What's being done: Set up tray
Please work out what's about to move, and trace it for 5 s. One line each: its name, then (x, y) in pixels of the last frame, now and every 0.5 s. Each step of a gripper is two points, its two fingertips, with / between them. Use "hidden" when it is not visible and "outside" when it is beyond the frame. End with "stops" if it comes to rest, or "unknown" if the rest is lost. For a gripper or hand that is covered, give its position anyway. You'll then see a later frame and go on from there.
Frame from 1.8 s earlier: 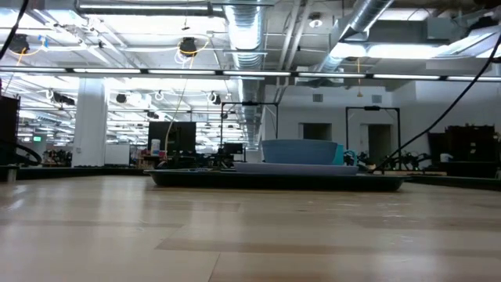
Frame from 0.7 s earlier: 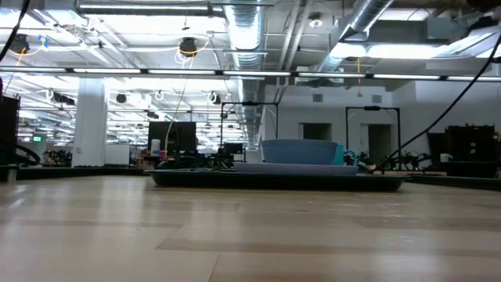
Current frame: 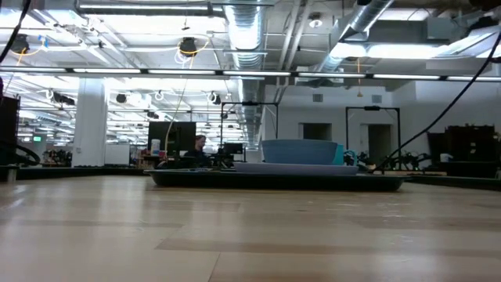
robot's left gripper: outside outside outside outside outside (234, 73)/(235, 72) (222, 128)/(223, 127) (220, 154)/(221, 154) (222, 154)/(224, 154) (220, 172)/(222, 172) (226, 172)/(228, 172)

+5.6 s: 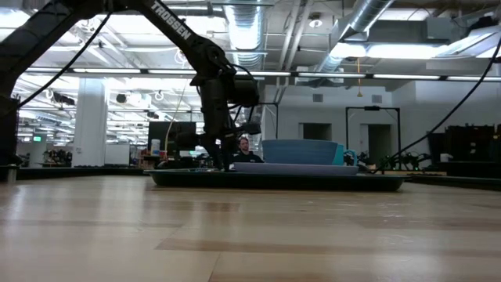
robot's left gripper: (223, 173)/(225, 173) (219, 176)/(222, 176) (216, 177)/(224, 176) (217, 169)/(228, 167) (180, 119)/(189, 121) (176, 40)/(181, 39) outside (201, 37)/(200, 24) (145, 44)/(136, 33) (126, 57)/(115, 46) (128, 73)/(118, 65)
robot's right gripper: outside outside outside outside outside outside outside (414, 7)/(403, 29) outside/(413, 13) outside/(427, 8) (419, 49)/(403, 59)

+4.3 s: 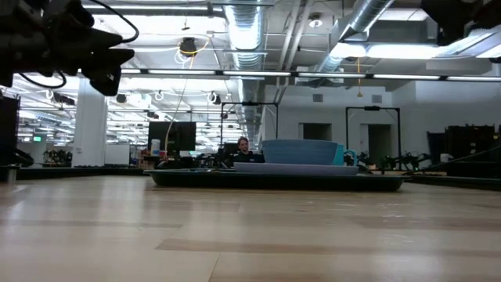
robot's left gripper: (133, 51)/(123, 40) (128, 74)/(119, 65) (127, 74)/(117, 67) (131, 72)/(122, 66) (128, 87)/(119, 81) stops
robot's right gripper: outside/(422, 4) (426, 27)/(408, 41) (409, 67)/(396, 78) (404, 79)/(394, 91) stops

